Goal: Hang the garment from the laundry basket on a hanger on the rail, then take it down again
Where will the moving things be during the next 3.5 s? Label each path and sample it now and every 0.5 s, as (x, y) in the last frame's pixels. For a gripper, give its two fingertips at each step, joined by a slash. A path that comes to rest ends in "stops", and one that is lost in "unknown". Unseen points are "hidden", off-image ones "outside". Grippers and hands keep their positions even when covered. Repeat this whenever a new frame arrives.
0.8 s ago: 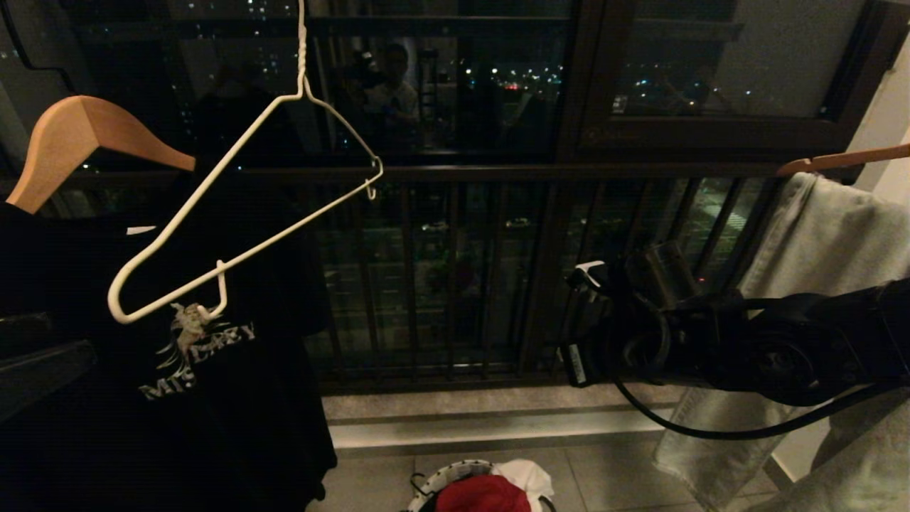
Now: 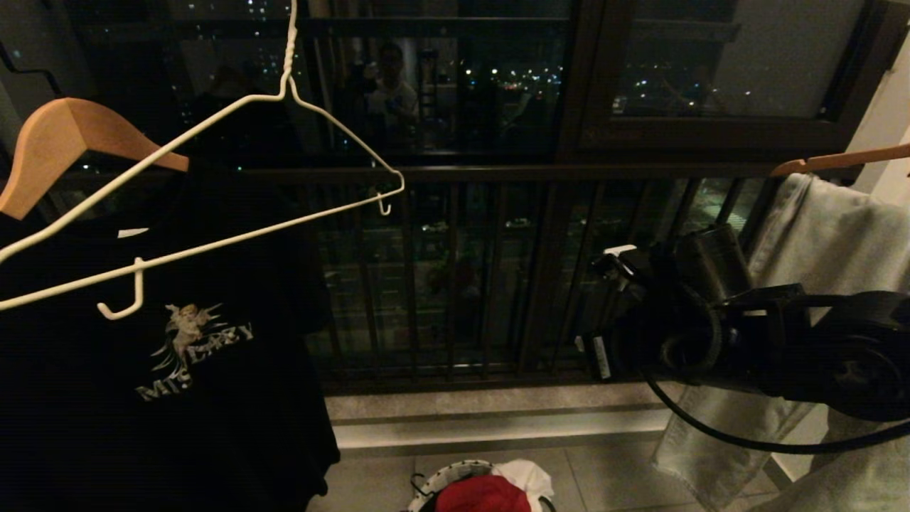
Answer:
white wire hanger: (222, 179) (257, 186) (221, 187) (262, 178) (245, 156) (280, 163) (274, 173) (249, 185)
robot's right gripper: (591, 342)/(592, 342) (678, 359)/(679, 358) (908, 344)/outside outside outside outside outside outside

